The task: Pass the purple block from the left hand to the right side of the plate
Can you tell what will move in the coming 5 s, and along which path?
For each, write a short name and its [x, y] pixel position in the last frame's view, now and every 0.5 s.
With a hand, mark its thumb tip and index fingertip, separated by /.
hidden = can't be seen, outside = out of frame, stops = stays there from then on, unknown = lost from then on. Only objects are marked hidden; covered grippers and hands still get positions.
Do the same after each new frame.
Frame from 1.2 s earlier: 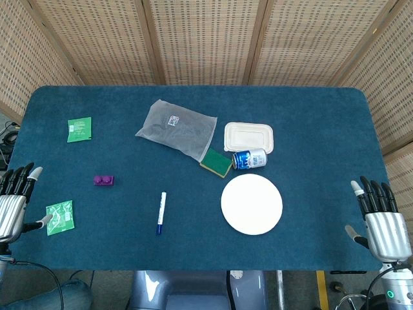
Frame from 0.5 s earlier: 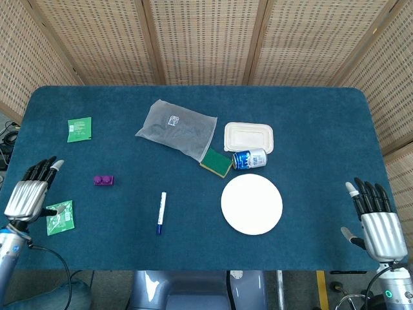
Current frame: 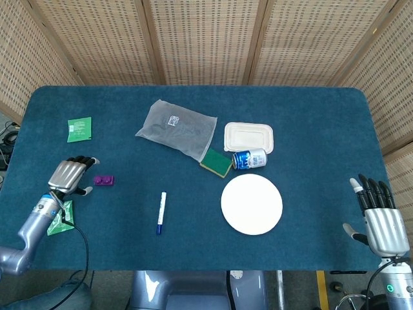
purple block: [104, 180] [104, 180] [104, 178] [141, 177] [184, 189] [189, 196] [189, 196] [189, 196] [189, 196] hidden hidden
left robot hand: [91, 189]/[98, 161] [101, 191]/[107, 171] [103, 185]/[106, 172] [140, 183]/[145, 170] [181, 195]/[190, 181] [181, 202]/[197, 181] [137, 194]/[148, 154] [72, 194]/[64, 147] [55, 204]/[46, 157] stops
right robot hand: [344, 225]/[351, 180] [344, 225]/[351, 180] [345, 224]/[353, 179] [348, 224]/[357, 178] [355, 221]/[367, 176] [359, 221]/[372, 175] [352, 221]/[361, 175] [321, 220]/[316, 176] [257, 213]/[233, 180] [205, 206]/[183, 186] [190, 204]/[168, 185]

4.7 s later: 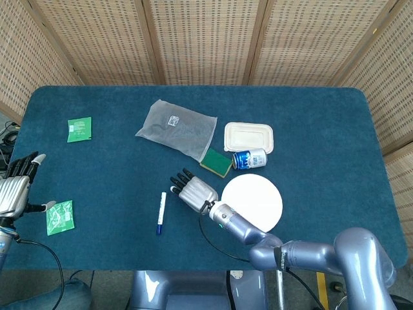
left robot hand: [55, 202]/[45, 155] [54, 202]/[44, 155] [54, 202]/[43, 155] [54, 202]/[43, 154] [55, 203]/[45, 155] [58, 204]/[50, 157] [63, 207]/[56, 159] [63, 207]/[57, 160] [64, 207]/[58, 160] [63, 208]/[57, 160] [60, 213]/[52, 165]
right robot hand: [191, 205]/[172, 188] [190, 204]/[168, 184] [189, 203]/[176, 188] [188, 202]/[179, 189] [198, 195]/[187, 182] [247, 185]/[235, 171] [296, 199]/[284, 175] [306, 207]/[295, 181] [303, 210]/[292, 184] [301, 210]/[288, 178] [321, 217]/[316, 176]

